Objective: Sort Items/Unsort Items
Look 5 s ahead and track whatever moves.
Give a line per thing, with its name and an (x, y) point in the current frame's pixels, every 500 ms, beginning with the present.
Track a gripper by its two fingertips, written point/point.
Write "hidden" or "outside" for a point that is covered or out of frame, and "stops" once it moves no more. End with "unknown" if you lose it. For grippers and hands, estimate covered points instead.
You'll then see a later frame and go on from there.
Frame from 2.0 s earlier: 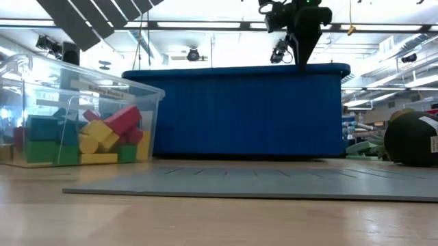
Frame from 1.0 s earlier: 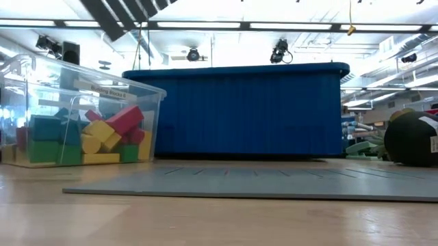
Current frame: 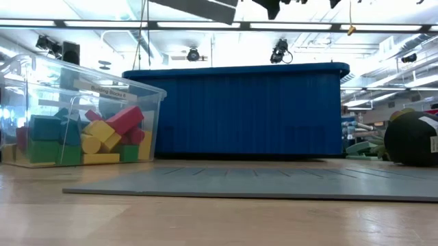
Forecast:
gray slotted divider: (195, 2) (206, 3) (215, 3) (233, 5) (251, 8) (246, 19) (234, 25) (235, 25) (233, 25) (232, 23) (234, 20)
right gripper: (252, 0)/(251, 0) (251, 0)/(251, 0) (253, 0)/(253, 0) outside outside (285, 10)/(287, 12) (285, 10)/(287, 11) (285, 10)/(287, 12) (285, 9)/(287, 10) (284, 9)/(286, 10) (287, 4)/(289, 5)

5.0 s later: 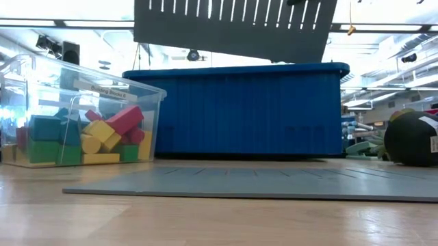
gray slotted divider: (234, 20) (239, 45) (238, 53) (239, 55) (241, 58) (242, 60) stops
blue plastic bin: (238, 111) (238, 111) (238, 111) (240, 112) (241, 115) (241, 115) (242, 115) (244, 114) (245, 113) (247, 111) (249, 109)
clear box of building blocks: (79, 113) (79, 113) (79, 113) (77, 113) (75, 113) (75, 113) (70, 112) (65, 111) (58, 110) (48, 109) (41, 108)
left gripper: outside (159, 20)/(157, 20) (162, 27)/(159, 27) (164, 30)/(162, 30) (166, 31)/(164, 31) (165, 36)/(163, 36) (163, 40)/(161, 39) (162, 42)/(160, 42) (161, 44)/(159, 43) (163, 39)/(161, 39) (166, 25)/(164, 25)
right gripper: (287, 4)/(289, 5) (287, 24)/(289, 25) (284, 31)/(286, 32) (286, 35)/(288, 36) (288, 38)/(290, 39) (288, 39)/(290, 40) (288, 39)/(290, 40) (289, 39)/(291, 40) (289, 39)/(291, 40) stops

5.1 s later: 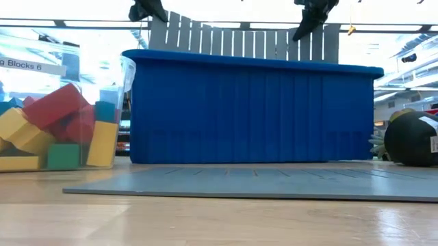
gray slotted divider: (244, 61) (242, 61) (241, 60) (241, 60) (241, 60) (241, 59) (241, 59) (241, 64) (240, 69) (240, 76) (239, 85)
left gripper: (167, 22)/(165, 22) (161, 27)/(159, 27) (158, 29)/(156, 29) (158, 29)/(156, 29) (158, 29)/(156, 29) (158, 29)/(156, 29) (158, 29)/(156, 29) (158, 34)/(156, 34) (157, 39)/(155, 39) (162, 39)/(160, 39) (168, 39)/(165, 38)
right gripper: (293, 40)/(295, 40) (293, 40)/(295, 40) (292, 38)/(294, 39) (293, 39)/(296, 40) (295, 40)/(297, 40) (295, 40)/(297, 41) (294, 40)/(296, 41) (295, 45)/(297, 45) (297, 49)/(299, 50) (295, 46)/(297, 47) (293, 42)/(295, 43)

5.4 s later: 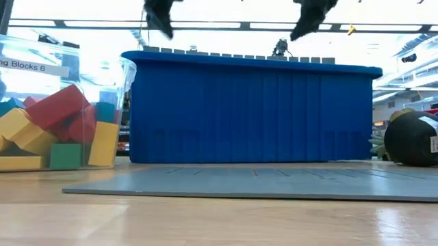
left gripper: (172, 38)/(169, 38) (190, 56)/(187, 56) (207, 74)/(205, 75) (216, 31)/(214, 34) (171, 4)/(168, 5) (161, 8)/(158, 9) (118, 29)/(115, 30) (101, 38)/(97, 39) (96, 44)/(90, 45) (87, 55)/(80, 56) (77, 67)/(69, 68)
right gripper: (291, 38)/(293, 40) (280, 59)/(282, 61) (269, 81)/(272, 82) (266, 42)/(268, 44) (328, 8)/(331, 8) (326, 10)/(328, 10) (295, 32)/(298, 33) (280, 64)/(282, 60) (279, 78)/(280, 73) stops

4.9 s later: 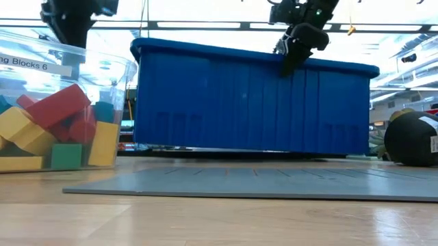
blue plastic bin: (252, 100) (249, 105) (248, 106) (248, 108) (248, 109) (248, 108) (251, 108) (257, 109) stops
clear box of building blocks: (42, 106) (42, 106) (43, 105) (59, 104) (56, 103) (49, 102) (50, 101) (58, 104) stops
left gripper: (79, 64)/(72, 65) (74, 84)/(67, 85) (65, 95)/(58, 95) (50, 87)/(43, 87) (27, 80)/(20, 79) (8, 83)/(3, 82) (17, 89)/(11, 88) (39, 94)/(32, 93) outside outside outside
right gripper: (281, 77)/(283, 74) (279, 81)/(280, 77) (279, 82)/(280, 78) (284, 83)/(285, 79) (285, 83)/(286, 79) (285, 83)/(286, 79) (285, 83)/(286, 79) (286, 87)/(287, 83) (282, 79)/(282, 75) (277, 68)/(275, 64) (276, 66)/(274, 62)

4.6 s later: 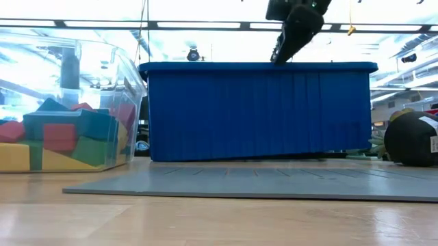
blue plastic bin: (259, 109) (258, 109) (257, 109) (245, 111) (244, 111) stops
clear box of building blocks: (62, 105) (60, 104) (59, 104) (42, 107) (55, 110) (59, 115) stops
left gripper: outside outside (83, 49)/(76, 48) (55, 69)/(47, 69) (55, 76)/(48, 76) (61, 61)/(52, 60) (127, 21)/(123, 24) (149, 32)/(147, 34) (155, 58)/(155, 57) (162, 83)/(163, 79) (163, 84)/(164, 80)
right gripper: (276, 66)/(274, 62) (276, 65)/(274, 62) (276, 65)/(274, 61) (273, 66)/(272, 61) (272, 64)/(271, 60) (270, 63)/(269, 60) (305, 67)/(301, 65) (318, 66)/(313, 64) (323, 63)/(318, 61) (328, 60)/(324, 58) (364, 79)/(355, 79)

